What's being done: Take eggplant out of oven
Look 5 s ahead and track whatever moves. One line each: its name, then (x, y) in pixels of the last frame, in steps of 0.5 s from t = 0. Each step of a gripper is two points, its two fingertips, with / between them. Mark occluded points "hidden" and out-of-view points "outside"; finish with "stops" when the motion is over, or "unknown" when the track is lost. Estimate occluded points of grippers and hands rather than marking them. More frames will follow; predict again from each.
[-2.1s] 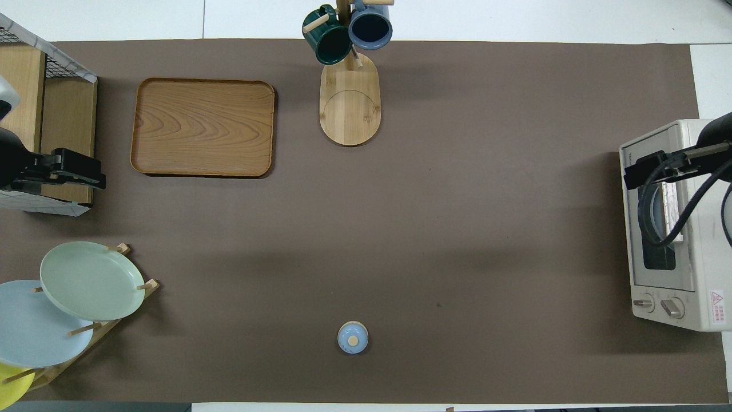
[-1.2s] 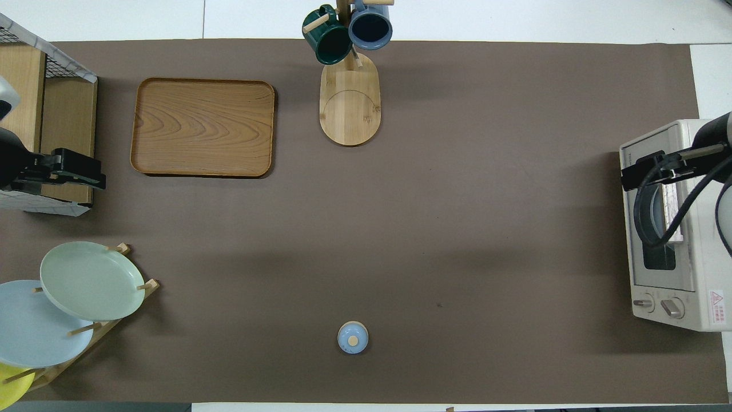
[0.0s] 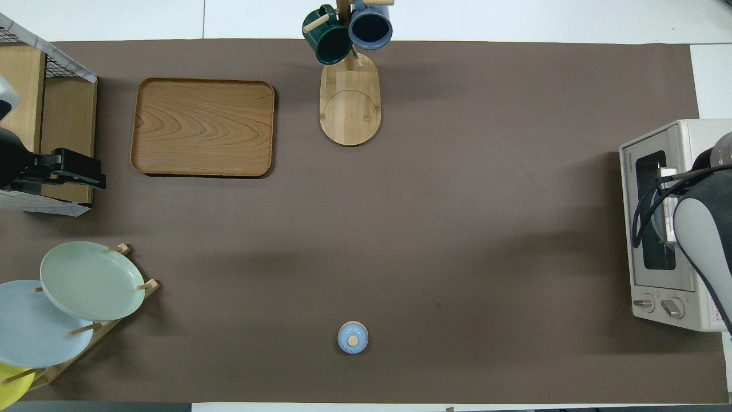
toaster oven door: (657, 208) (657, 208) (652, 208) (629, 209) (609, 212) (600, 214) (593, 215) stops
robot's right gripper: (672, 194)/(671, 194) (667, 198)/(667, 198) (659, 198)/(658, 198) (606, 199)/(606, 199) (571, 199)/(570, 199) (550, 203)/(550, 203) (542, 203)/(541, 203) (511, 198)/(510, 198) (575, 194)/(550, 192) (619, 208)/(597, 207) (605, 207)/(586, 207)

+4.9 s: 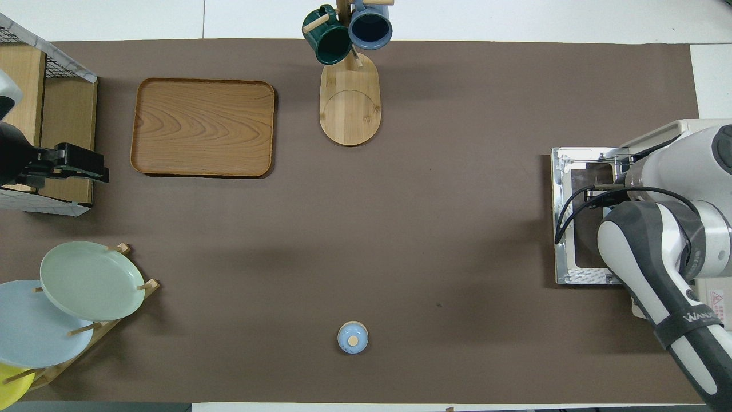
light blue plate: hidden hidden (638, 199) hidden (540, 192) (443, 211) (371, 223) (343, 226) stops
purple eggplant: hidden hidden hidden hidden hidden (427, 213) (379, 222) hidden hidden (328, 224) (328, 224)
robot's left gripper: (101, 174)/(40, 179) (104, 171)/(44, 176) (105, 170)/(45, 176) (106, 169)/(47, 174) (110, 165)/(50, 170) (111, 162)/(52, 167) (112, 159)/(54, 165) (114, 158)/(56, 164) (124, 156)/(69, 162) (251, 155)/(204, 157) (337, 199)/(295, 197)
robot's right gripper: (608, 206)/(588, 205) (605, 211)/(589, 211) (599, 208)/(597, 208) (553, 189)/(551, 189) (476, 189)/(474, 189) (396, 212)/(394, 212) (316, 231)/(315, 231) (300, 228)/(294, 228) (317, 218)/(296, 217) (426, 188)/(411, 188) (492, 198)/(491, 198)

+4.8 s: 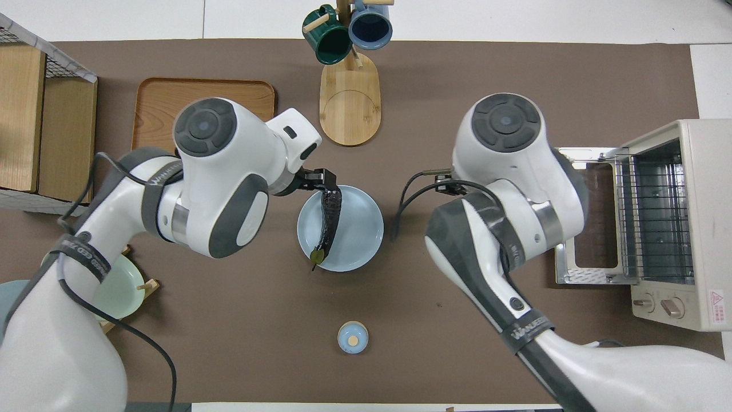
toaster oven door: (592, 215) (592, 215) (592, 215) (592, 215) (610, 211) (637, 209) (643, 208) (643, 208) (652, 208) stops
purple eggplant: (328, 224) (328, 224) hidden (335, 229) (330, 220) (255, 163) (205, 132) (182, 115) (194, 115) stops
robot's left gripper: (320, 182)/(276, 181) (352, 217)/(312, 215) (354, 225)/(317, 223) (350, 230)/(325, 229) (339, 221)/(327, 221) (273, 166)/(259, 167) (187, 123)/(175, 126) (197, 112)/(185, 114) (209, 115)/(182, 118) (196, 97)/(154, 104) (132, 117)/(77, 126)
robot's right gripper: (464, 194)/(463, 194) (509, 216)/(508, 216) (532, 224)/(531, 224) (546, 225)/(544, 225) (572, 208)/(569, 208) (650, 194)/(646, 195) (663, 193)/(655, 196) (611, 200)/(604, 202) (637, 202)/(629, 205) (654, 201)/(642, 205) (668, 181)/(624, 194)

